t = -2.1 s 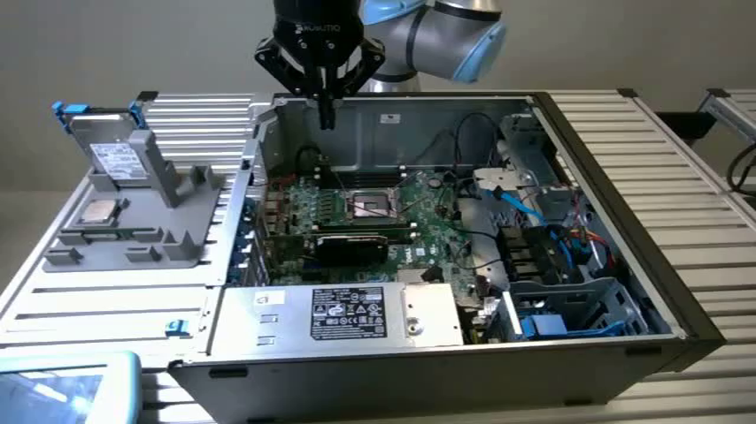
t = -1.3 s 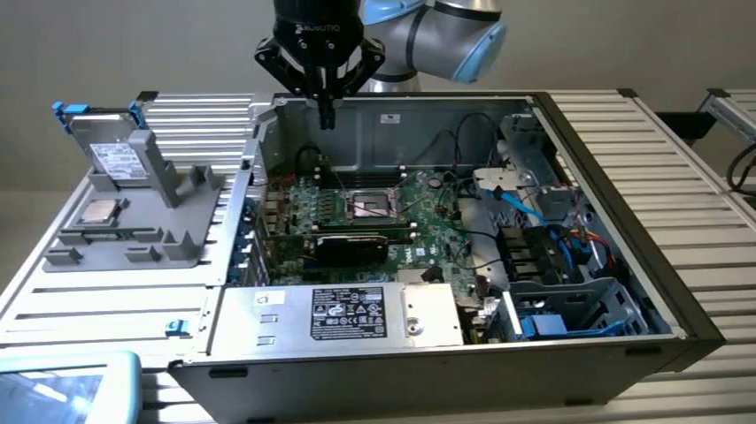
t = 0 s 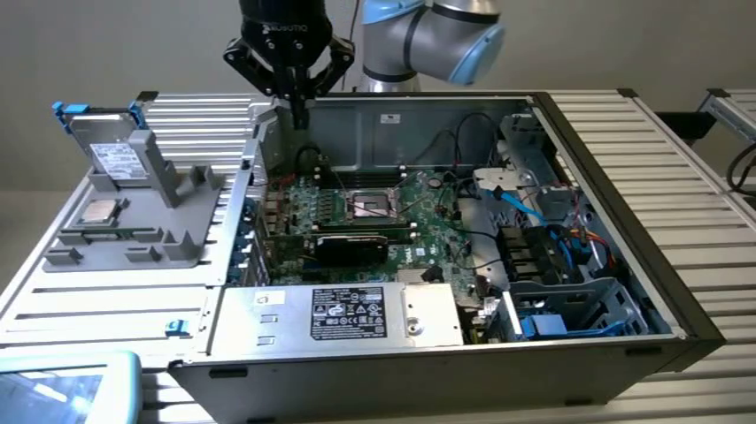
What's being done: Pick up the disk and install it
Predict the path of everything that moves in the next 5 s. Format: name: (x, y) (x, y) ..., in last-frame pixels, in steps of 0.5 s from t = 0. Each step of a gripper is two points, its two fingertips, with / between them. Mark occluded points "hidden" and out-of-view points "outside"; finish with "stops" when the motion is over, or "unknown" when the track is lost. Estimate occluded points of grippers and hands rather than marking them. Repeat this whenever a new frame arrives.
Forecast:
gripper: (304, 127)/(304, 127) (285, 127)/(284, 127) (266, 127)/(265, 127) (247, 125)/(246, 125) (233, 124)/(232, 124) (214, 124)/(214, 124) (196, 122)/(195, 122) (184, 117)/(183, 117) (179, 111)/(179, 111) (163, 108)/(163, 108) (148, 105)/(147, 105)

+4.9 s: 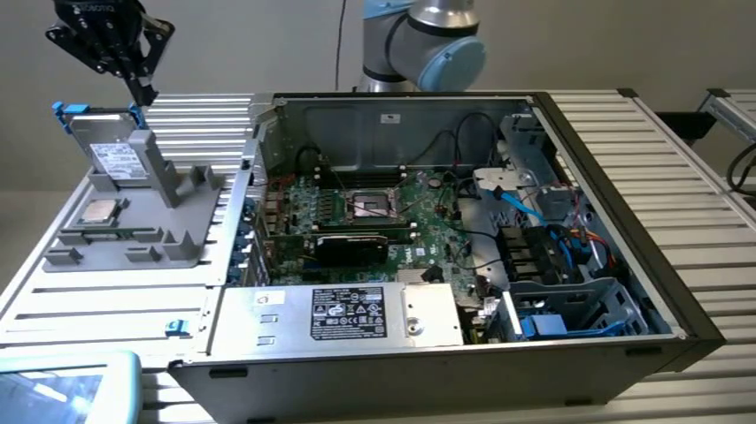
gripper: (151, 106)/(150, 106) (138, 102)/(137, 102) (123, 98)/(122, 98) (110, 95)/(109, 95) (103, 90)/(102, 90) (94, 85)/(94, 85) (84, 83)/(84, 83) (79, 81)/(79, 81) (77, 78)/(76, 78) (71, 77)/(71, 77) (67, 77)/(67, 77)

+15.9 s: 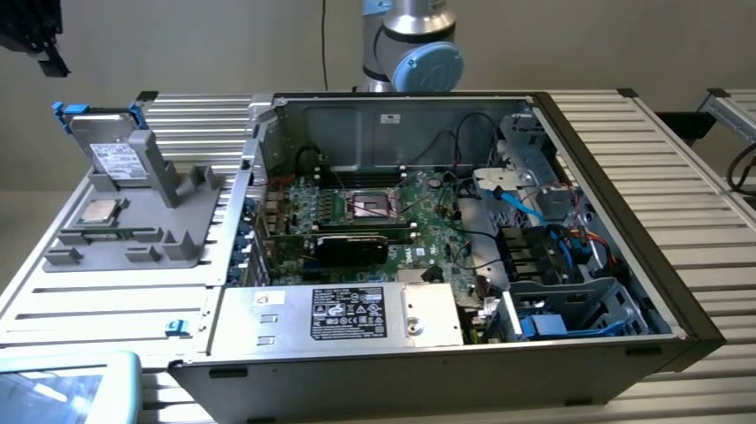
gripper: (63, 80)/(63, 80) (63, 80)/(63, 80) (63, 80)/(63, 81) (65, 79)/(62, 82) (69, 75)/(57, 86) (73, 73)/(55, 91) (77, 77)/(58, 95) (77, 82)/(57, 99) (76, 86)/(56, 103) (80, 91)/(60, 108) (83, 98)/(64, 115)

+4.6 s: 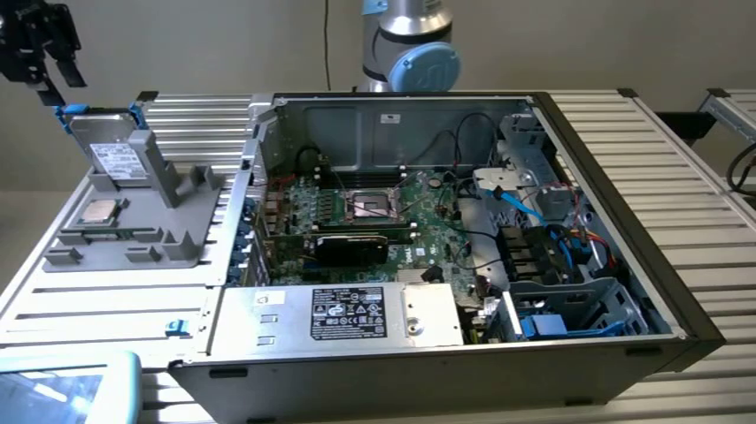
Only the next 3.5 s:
gripper: (80, 92)/(61, 110) (83, 99)/(65, 117) (87, 103)/(69, 121) (90, 108)/(73, 126) (94, 113)/(77, 131) (97, 118)/(80, 136) (100, 122)/(84, 141) (102, 125)/(88, 144)

